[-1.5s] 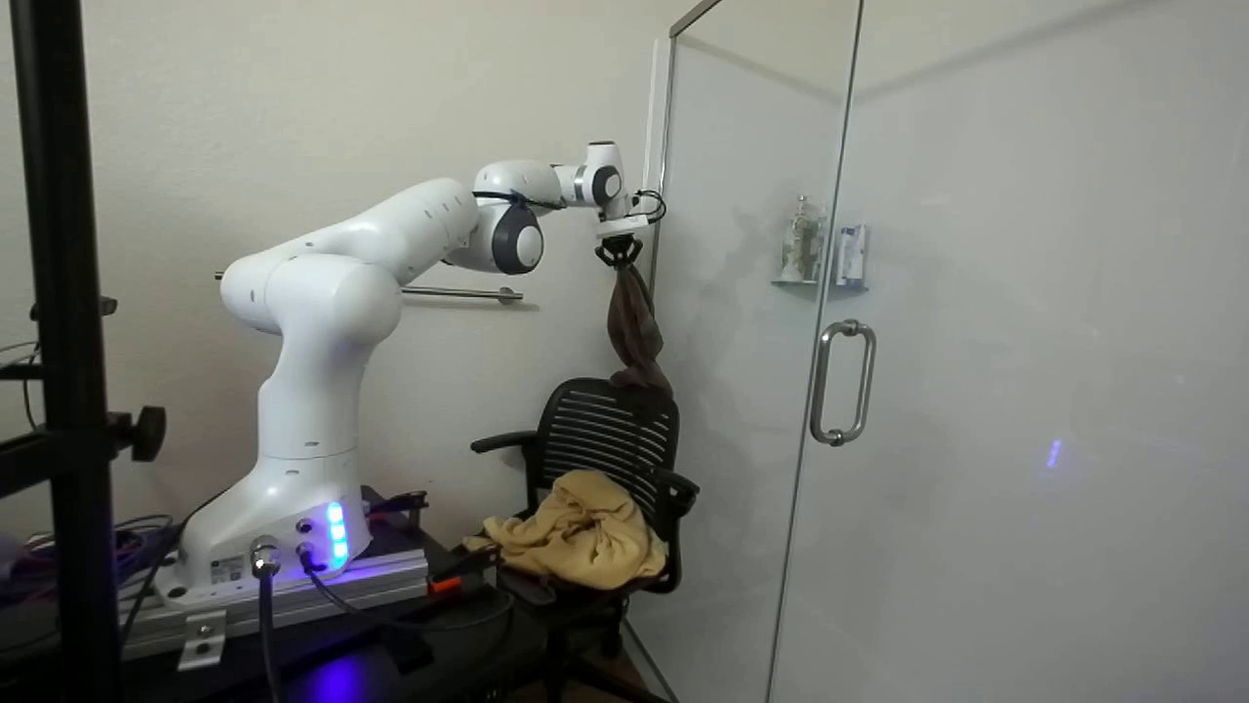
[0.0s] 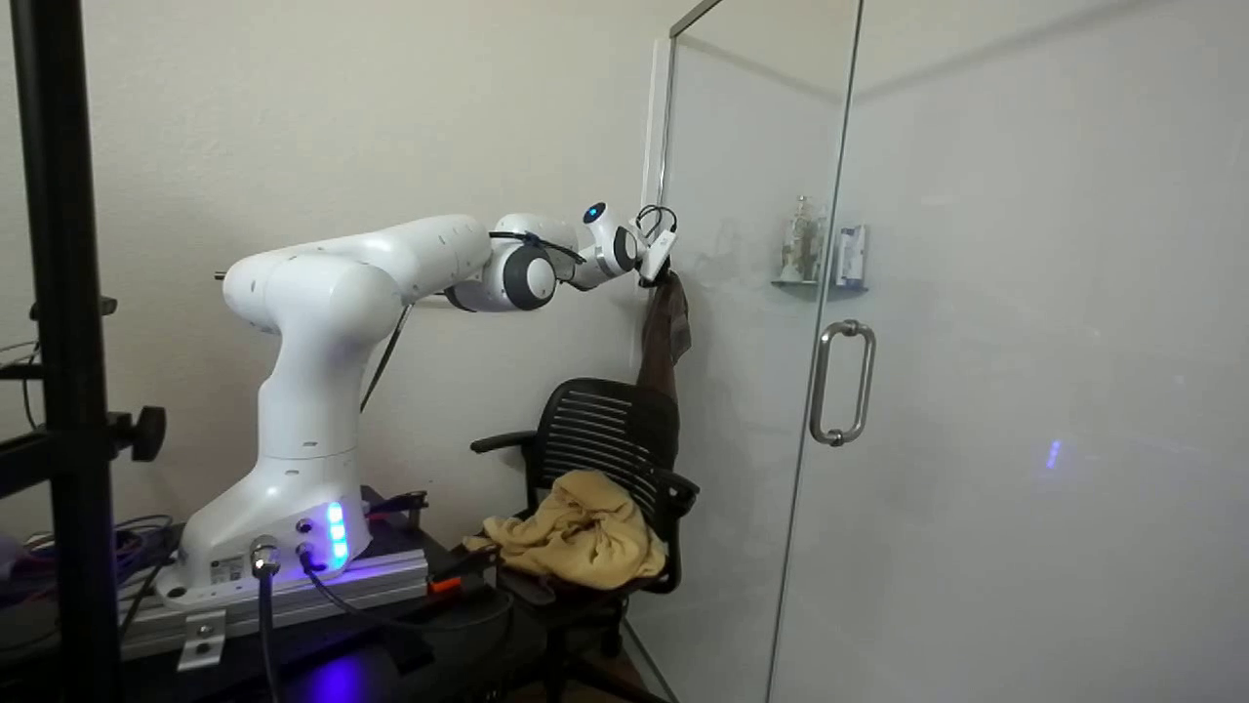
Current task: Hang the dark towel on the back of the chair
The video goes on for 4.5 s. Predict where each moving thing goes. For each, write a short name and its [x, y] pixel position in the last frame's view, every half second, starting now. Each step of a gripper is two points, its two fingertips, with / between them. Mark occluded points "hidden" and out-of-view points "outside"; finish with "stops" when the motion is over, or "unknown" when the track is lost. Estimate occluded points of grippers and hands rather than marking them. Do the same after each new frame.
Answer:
dark brown towel: [658, 367] [642, 360] [627, 352] [617, 351] [616, 353] [620, 349] [626, 342] [619, 378] [612, 393] [607, 402]
gripper: [668, 280]/[666, 283] [649, 289]/[646, 292] [622, 281]/[619, 282] [610, 278]/[606, 279] [612, 285]/[609, 285] [631, 270]/[628, 271] [632, 267]/[629, 268] [623, 316]/[620, 316] [587, 357]/[584, 356] [588, 369]/[576, 363]

